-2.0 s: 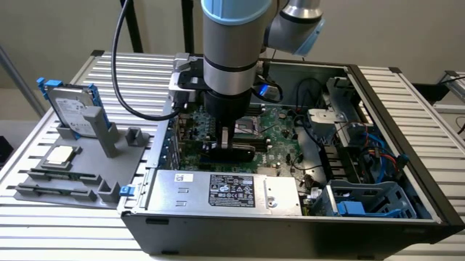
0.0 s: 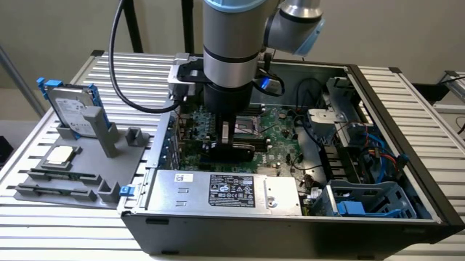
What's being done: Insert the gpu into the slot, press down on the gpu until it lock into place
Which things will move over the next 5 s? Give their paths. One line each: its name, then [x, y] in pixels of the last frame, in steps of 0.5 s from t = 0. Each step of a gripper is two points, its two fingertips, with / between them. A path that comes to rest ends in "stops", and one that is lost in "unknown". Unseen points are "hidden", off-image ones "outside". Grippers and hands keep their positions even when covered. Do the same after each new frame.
gripper: [223, 139]/[223, 148] [223, 137]/[223, 143] stops

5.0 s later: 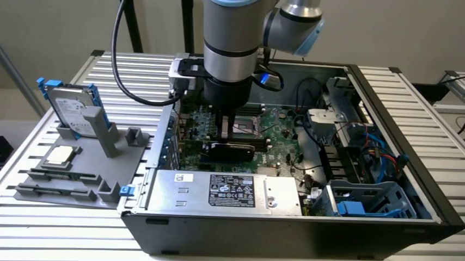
gripper: [223, 139]/[223, 140] [223, 140]/[223, 141] [223, 141]/[223, 141] [222, 142]/[222, 142] [222, 141]/[222, 141] [222, 139]/[222, 139] [220, 138]/[220, 138] [216, 138]/[216, 138] [212, 138]/[212, 139] [208, 139]/[208, 139] [203, 139]/[203, 139]

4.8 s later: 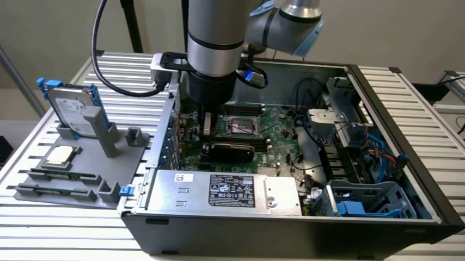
gripper: [205, 139]/[205, 139] [201, 139]/[200, 139] [197, 138]/[197, 139] [194, 138]/[194, 138] [191, 138]/[191, 138] [189, 136]/[189, 136] [188, 136]/[188, 136] stops

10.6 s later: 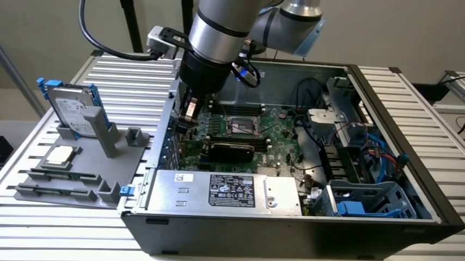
gripper: [181, 130]/[181, 130] [181, 130]/[181, 130] [181, 130]/[181, 130] [181, 131]/[181, 131] [181, 131]/[181, 132] [181, 131]/[181, 132] [183, 130]/[183, 130] [185, 129]/[185, 129] [186, 129]/[186, 130] [189, 130]/[189, 130] [193, 130]/[193, 131]

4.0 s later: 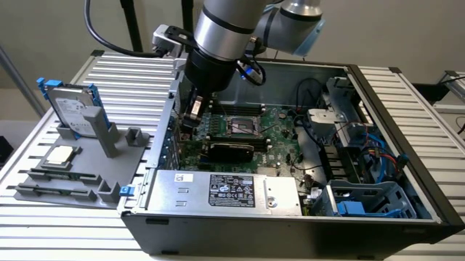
gripper: [186, 129]/[186, 130] [189, 130]/[189, 130] [193, 130]/[193, 131] [196, 131]/[196, 131] [200, 131]/[200, 131] [204, 132]/[204, 132] [208, 132]/[208, 132] [212, 132]/[212, 133] [216, 132]/[216, 133] stops

